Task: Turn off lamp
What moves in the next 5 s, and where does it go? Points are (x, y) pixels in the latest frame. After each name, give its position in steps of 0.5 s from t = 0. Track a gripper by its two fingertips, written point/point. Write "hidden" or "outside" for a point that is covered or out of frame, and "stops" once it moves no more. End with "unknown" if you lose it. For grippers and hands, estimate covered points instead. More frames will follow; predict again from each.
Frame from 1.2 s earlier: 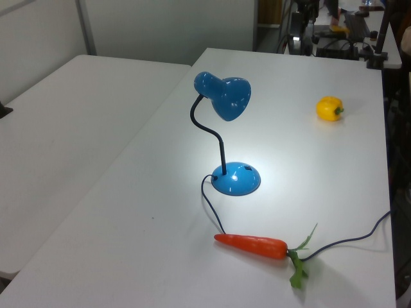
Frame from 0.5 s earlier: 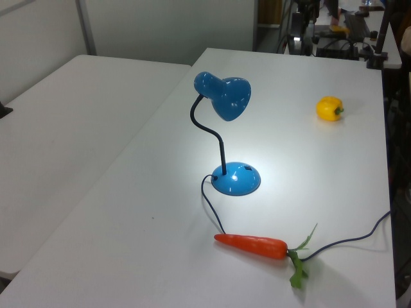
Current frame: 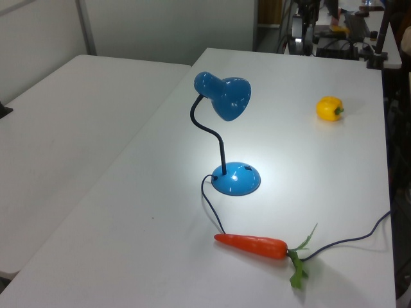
gripper: (309, 39)/(300, 50) (305, 47)/(304, 48) (304, 50)/(304, 50) (295, 74)/(295, 74) (284, 108)/(284, 108) (267, 137)/(267, 137) (261, 155)/(261, 155) (255, 161)/(255, 161) (251, 164)/(252, 164) (252, 167)/(252, 167) (254, 168)/(254, 168)

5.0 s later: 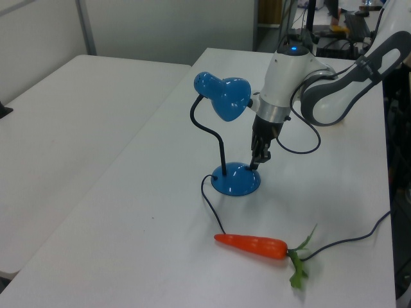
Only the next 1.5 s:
gripper: (254, 168)/(254, 168) (273, 168)/(273, 168) (293, 121)/(293, 121) (300, 61)/(300, 61)

